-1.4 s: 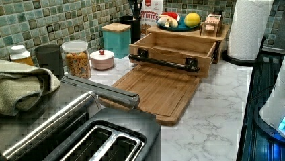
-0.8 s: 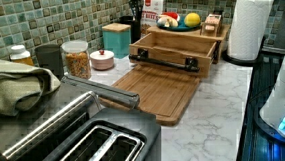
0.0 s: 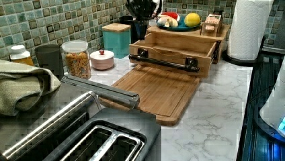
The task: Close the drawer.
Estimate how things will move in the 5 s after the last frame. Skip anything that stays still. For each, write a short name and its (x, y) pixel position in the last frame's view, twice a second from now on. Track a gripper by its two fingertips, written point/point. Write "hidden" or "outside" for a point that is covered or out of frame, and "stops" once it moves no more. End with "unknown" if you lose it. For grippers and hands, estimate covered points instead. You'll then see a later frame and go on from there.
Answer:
wooden drawer with black handle: (174, 53) (174, 53) (174, 53) (174, 53) (174, 53) (177, 50) (181, 46) (184, 43) stops
black robot gripper: (140, 40)/(143, 40) (145, 54)/(148, 54) (150, 69)/(153, 68) (154, 76)/(157, 75) (158, 75)/(161, 75) (165, 68)/(167, 68) (171, 60)/(174, 60) (175, 54)/(178, 54) stops

